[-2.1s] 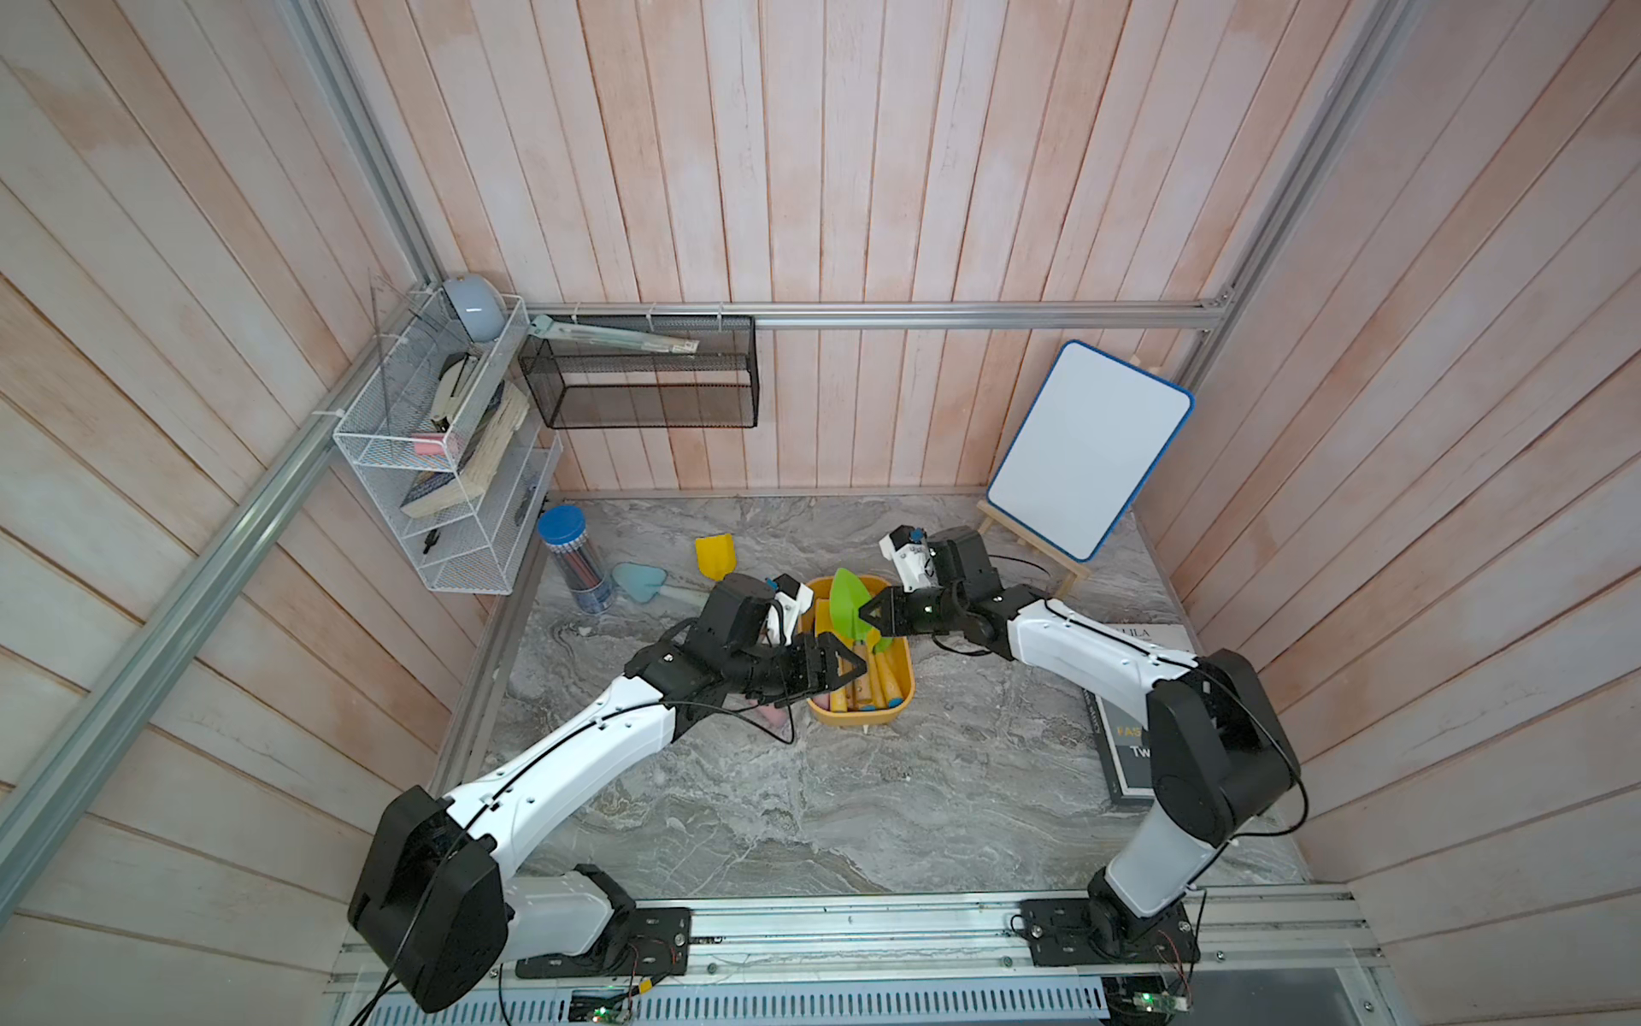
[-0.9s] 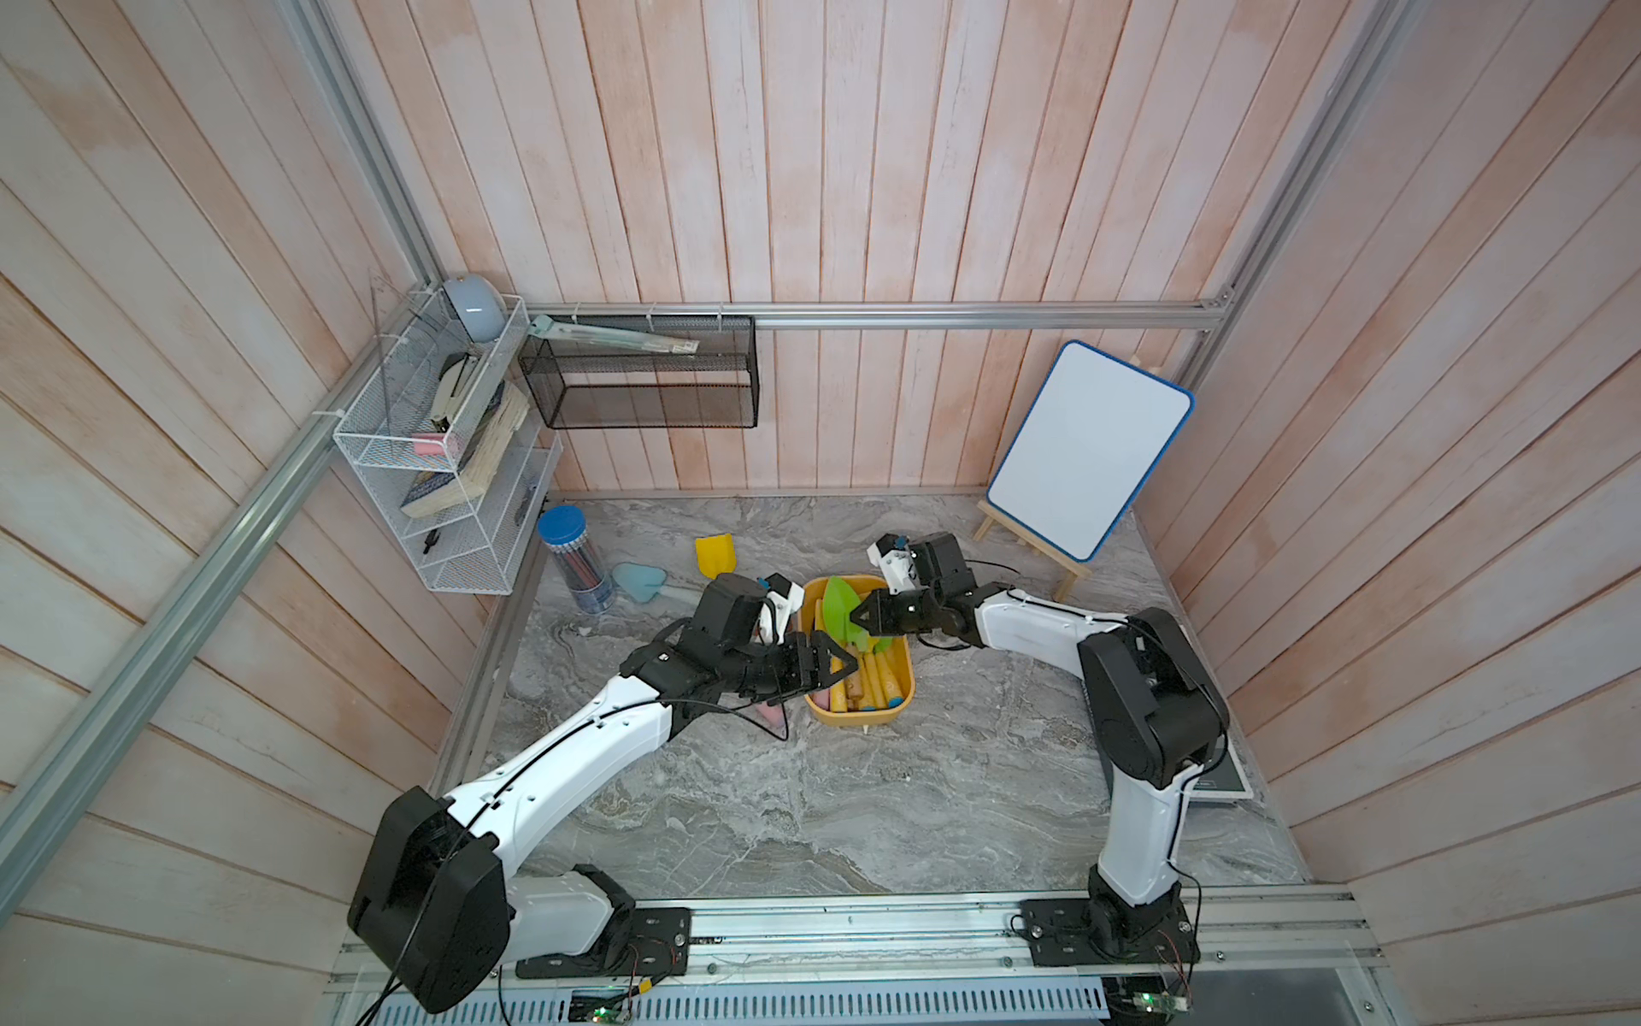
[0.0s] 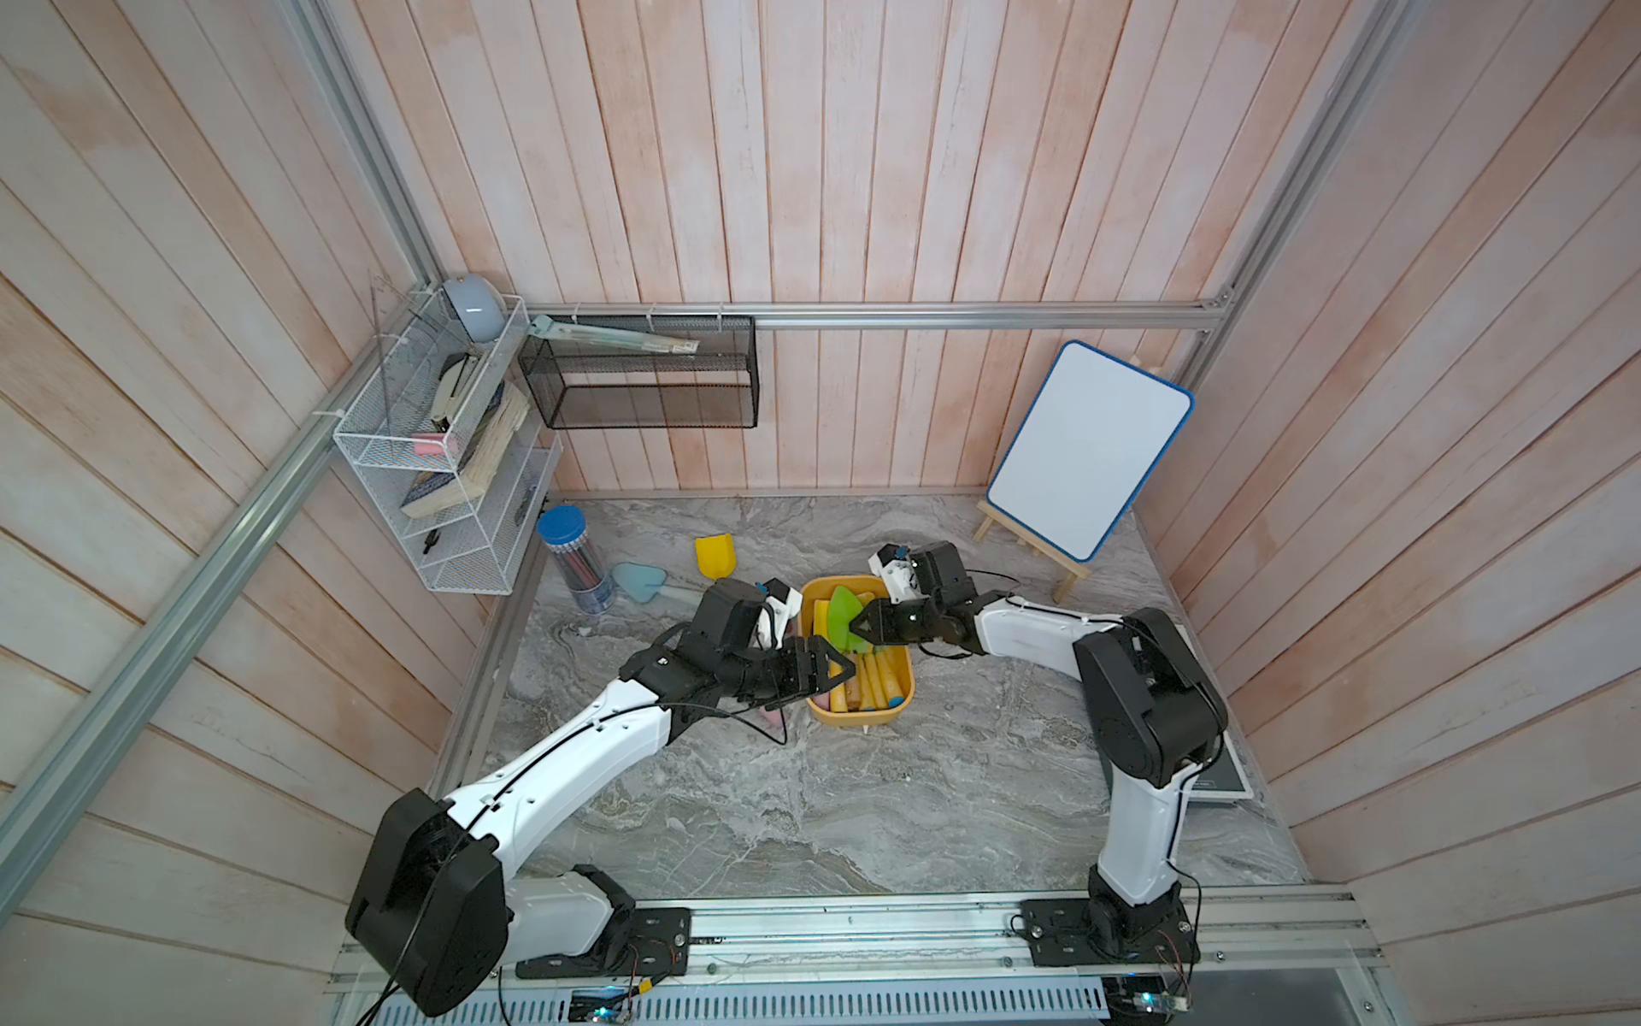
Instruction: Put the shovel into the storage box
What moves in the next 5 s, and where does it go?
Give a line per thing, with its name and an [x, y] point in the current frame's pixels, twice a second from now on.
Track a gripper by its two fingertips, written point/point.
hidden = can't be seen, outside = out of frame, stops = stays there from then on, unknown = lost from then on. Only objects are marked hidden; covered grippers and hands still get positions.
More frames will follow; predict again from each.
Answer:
purple shovel with pink handle: [744, 677] [744, 677] hidden hidden [744, 677] [743, 677] [740, 676] [746, 661] [763, 634] [795, 623] [806, 618]
robot's left gripper: [819, 683]/[854, 671] [810, 689]/[846, 675] [791, 701]/[830, 685] [755, 720]/[792, 694] [741, 729]/[775, 699] [745, 731]/[777, 702] [753, 725]/[767, 712] [744, 717]/[757, 705] [768, 687]/[783, 678] [803, 690]/[817, 683] [814, 685]/[828, 678]
robot's right gripper: [849, 628]/[857, 628] [852, 629]/[864, 630] [854, 617]/[869, 616] [870, 604]/[887, 602] [875, 601]/[893, 599] [876, 606]/[893, 604] [878, 611]/[895, 608] [870, 610]/[886, 608] [827, 605]/[841, 604] [810, 599]/[828, 598] [812, 603]/[824, 602]

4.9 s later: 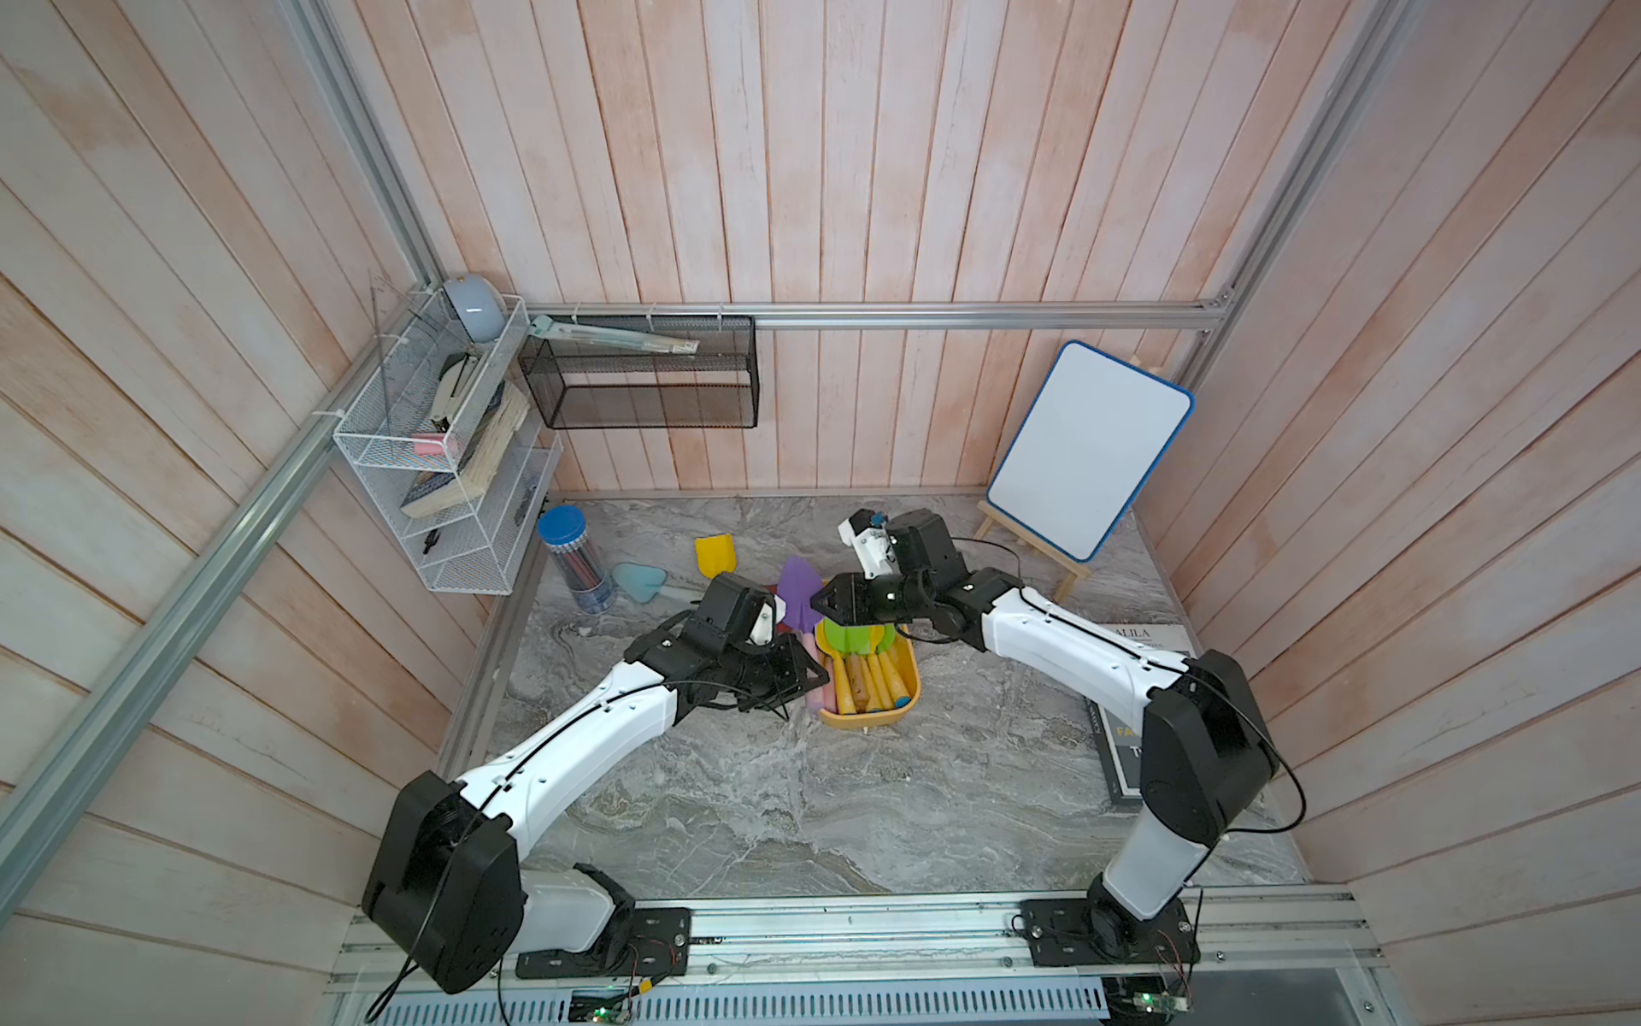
purple shovel with pink handle: [805, 618] [808, 616] [823, 613] [862, 623] [885, 623] [886, 628] [886, 632] [880, 635] stops
robot's left gripper: [813, 686]/[827, 679] [818, 683]/[832, 675] [814, 679]/[849, 662] stops
robot's right gripper: [811, 603]/[826, 602] [813, 598]/[815, 598] [833, 594]/[834, 594] [869, 602]/[870, 601] [890, 601]/[892, 601] [898, 605]/[900, 605] [888, 608]/[890, 608] [882, 611]/[884, 611] [876, 615]/[878, 615] stops

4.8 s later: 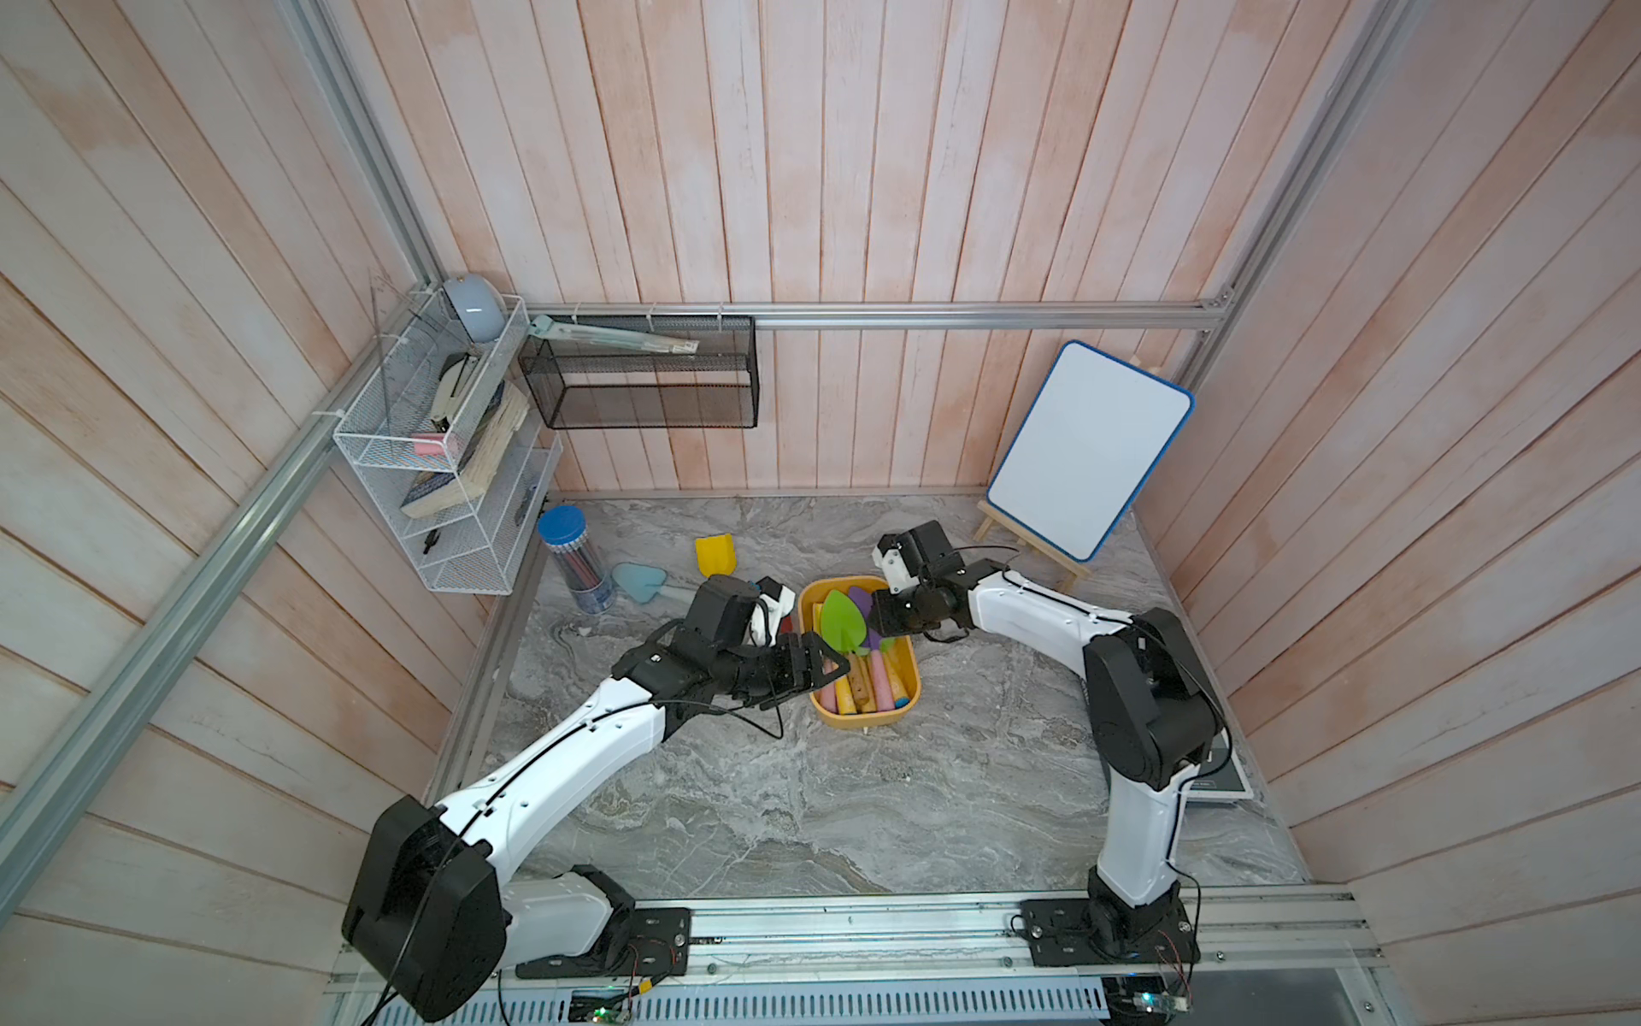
red shovel with wooden handle: [772, 631] [772, 631] [772, 631] [772, 631] [772, 631] [768, 624] [771, 605] [791, 594] [824, 604] stops
robot's left gripper: [814, 682]/[848, 668] [798, 696]/[836, 680] [763, 695]/[804, 677] [752, 680]/[793, 665] [755, 677]/[779, 670] [761, 674]/[774, 671] [766, 641]/[779, 637] [811, 651]/[824, 647] [823, 655]/[836, 651] [829, 657]/[842, 653] [836, 660]/[850, 656]
robot's right gripper: [867, 623]/[878, 622] [866, 611]/[880, 609] [878, 613]/[893, 609] [885, 592]/[900, 589] [886, 593]/[900, 590] [886, 594]/[900, 592] [864, 589]/[877, 588] [837, 574]/[850, 574] [847, 574]/[862, 575] stops

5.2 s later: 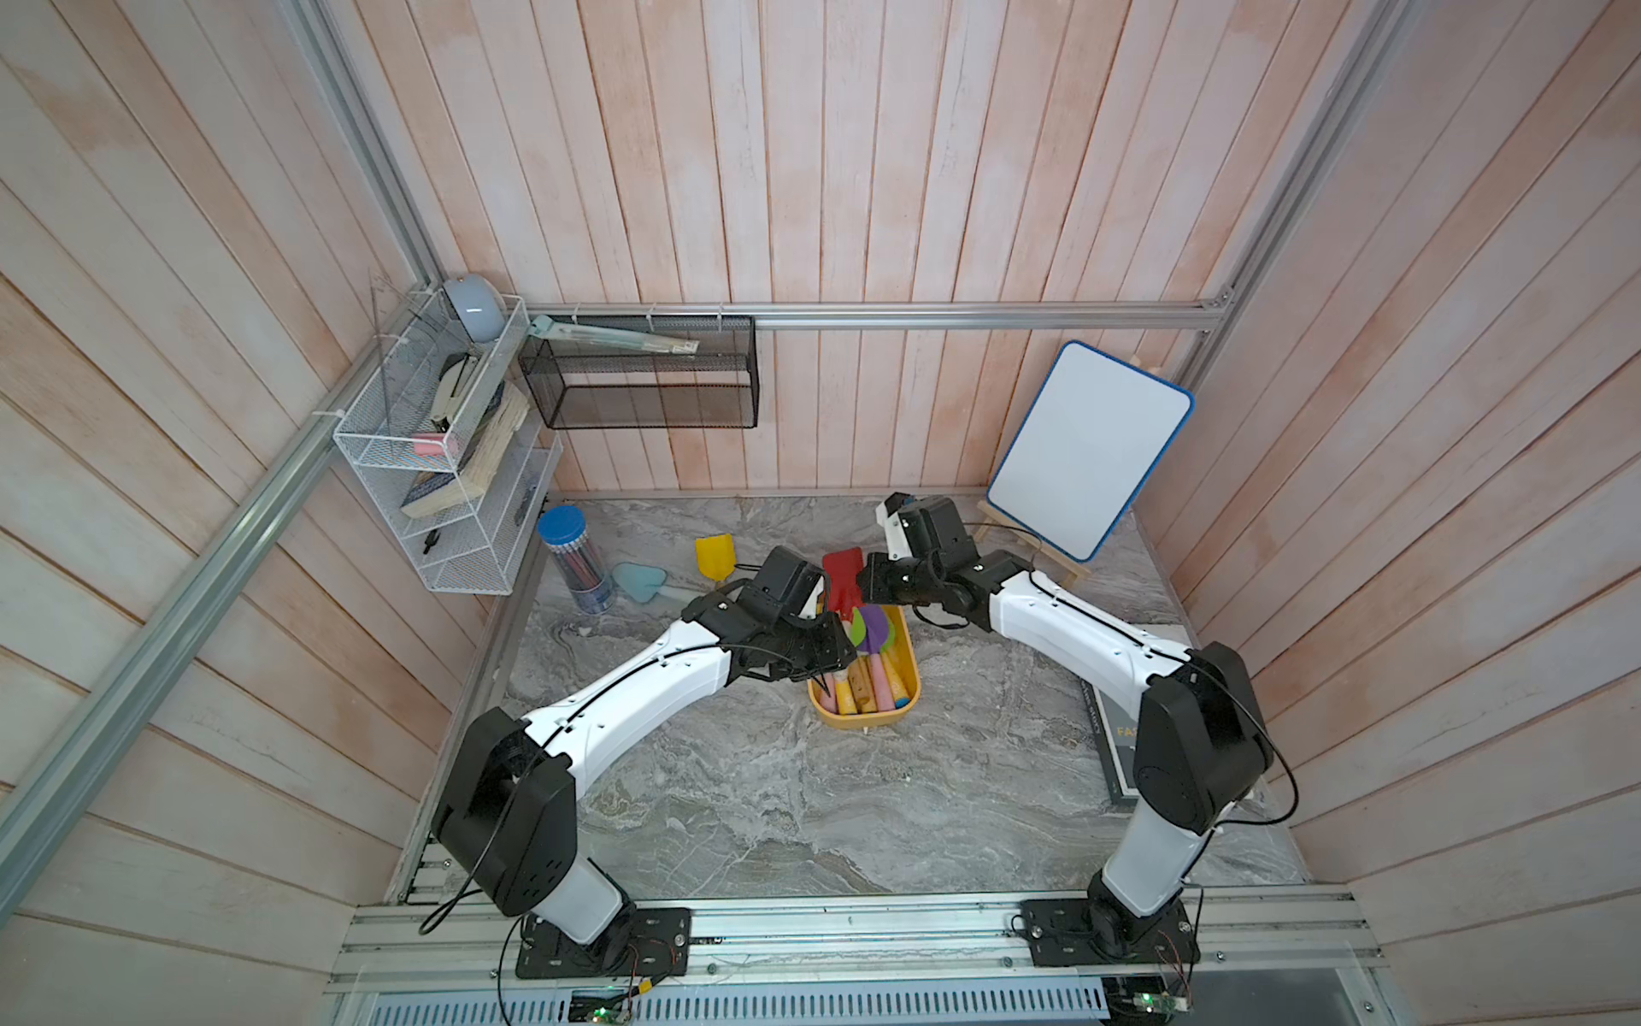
red shovel with wooden handle: [838, 608] [859, 615] [897, 626] [904, 636] [901, 642] [901, 645] [898, 649] [891, 649] stops
robot's right gripper: [857, 579]/[859, 579] [873, 582]/[874, 582] [912, 592]/[914, 592] [911, 592]/[912, 591] [903, 592]/[905, 592] [905, 594]/[907, 593] [900, 601]/[902, 601] [891, 611]/[893, 610] stops

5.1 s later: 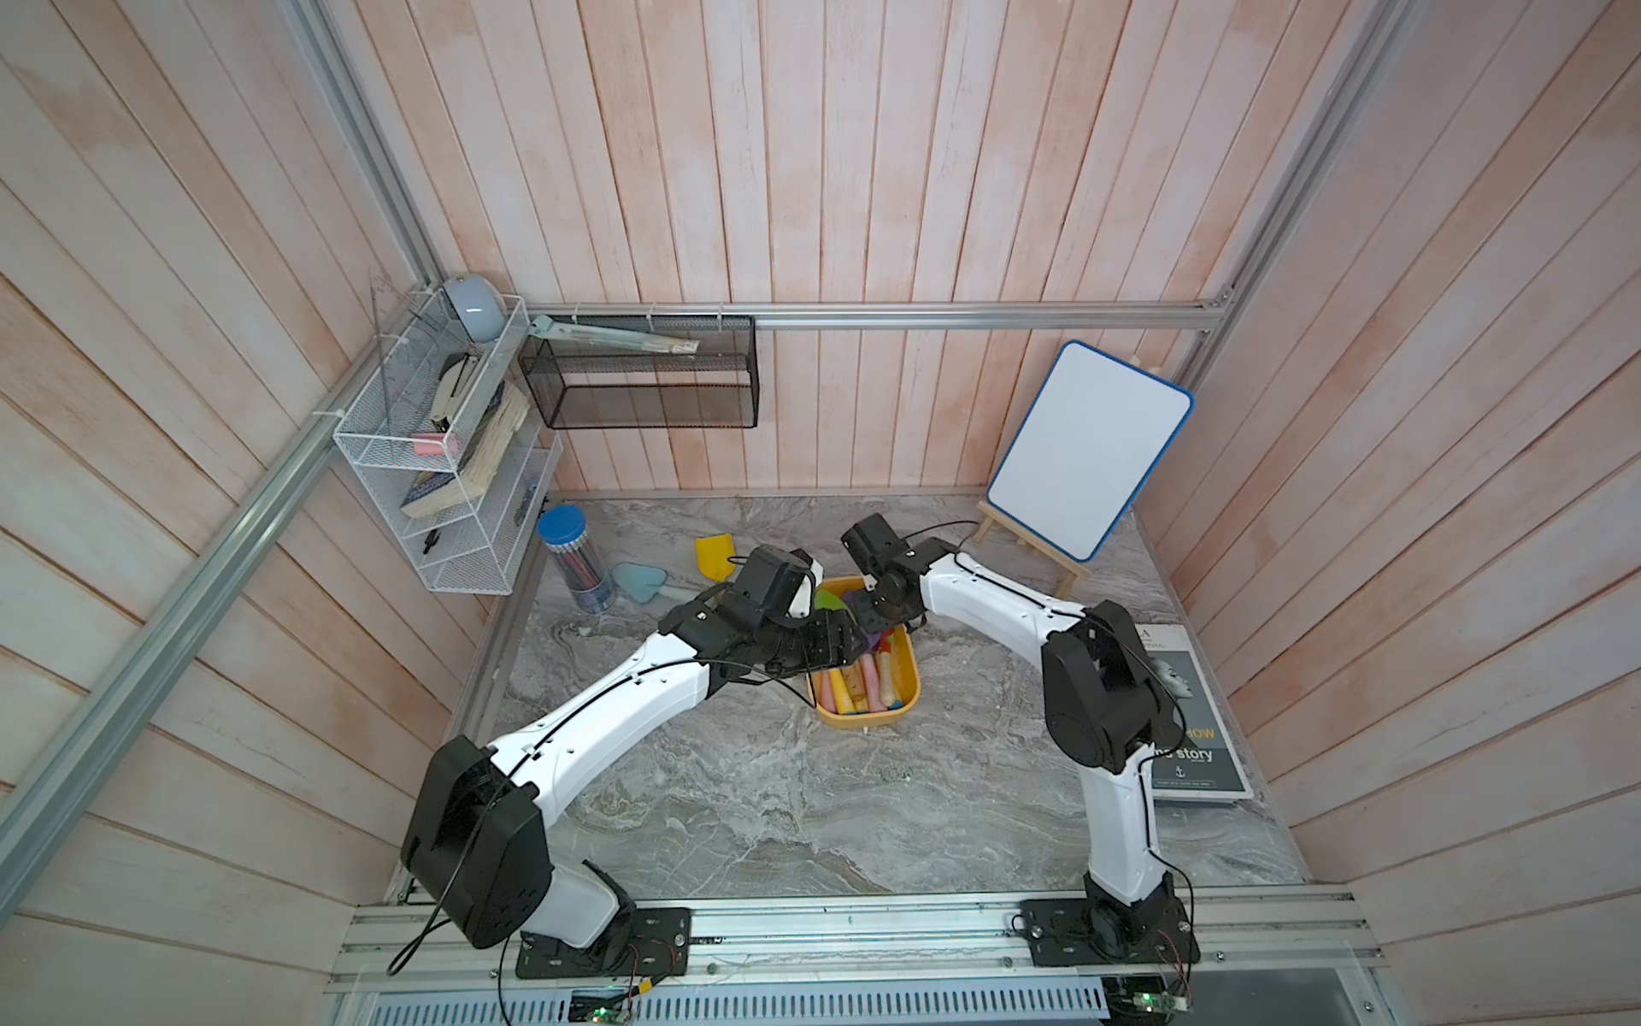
light blue shovel: [659, 587] [659, 587] [659, 587] hidden hidden [659, 587] [662, 587] [670, 584] [685, 575] [713, 557] [791, 599]
robot's left gripper: [826, 653]/[866, 645] [826, 654]/[866, 646] [776, 658]/[820, 643] [693, 646]/[730, 616] [692, 617]/[724, 587] [688, 612]/[717, 582] [686, 615]/[711, 588] [689, 617]/[704, 601] [692, 619]/[702, 608] [731, 604]/[745, 594] [800, 662]/[816, 656]
robot's right gripper: [880, 613]/[884, 611] [879, 614]/[890, 609] [884, 605]/[897, 600] [895, 586]/[911, 581] [889, 601]/[902, 597] [892, 600]/[905, 597] [898, 604]/[911, 601] [903, 604]/[915, 602] [903, 604]/[914, 602] [889, 601]/[900, 600] [860, 587]/[869, 588]

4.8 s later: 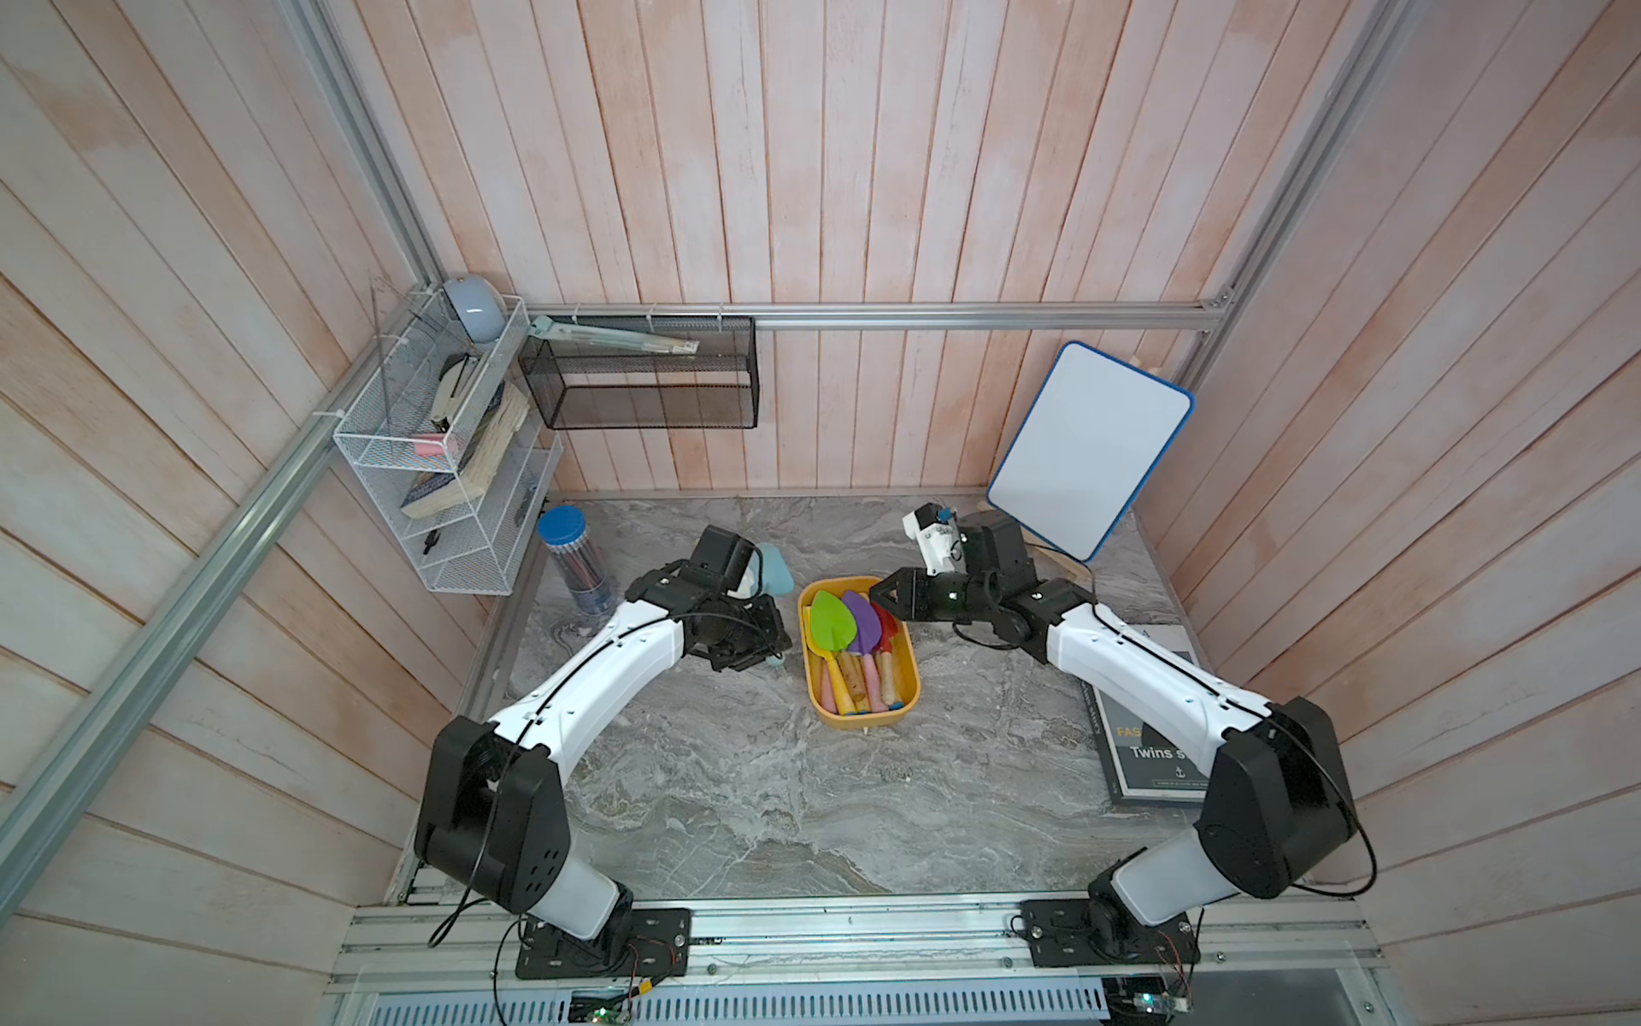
light blue shovel: [769, 595] [823, 605] [831, 605] [837, 607] [846, 609] [858, 615] [865, 622] [867, 631] stops
robot's left gripper: [774, 652]/[789, 644] [819, 666]/[834, 661] [830, 669]/[846, 665] [838, 672]/[854, 668] [832, 668]/[872, 658] [831, 661]/[875, 650] [824, 653]/[869, 644] stops

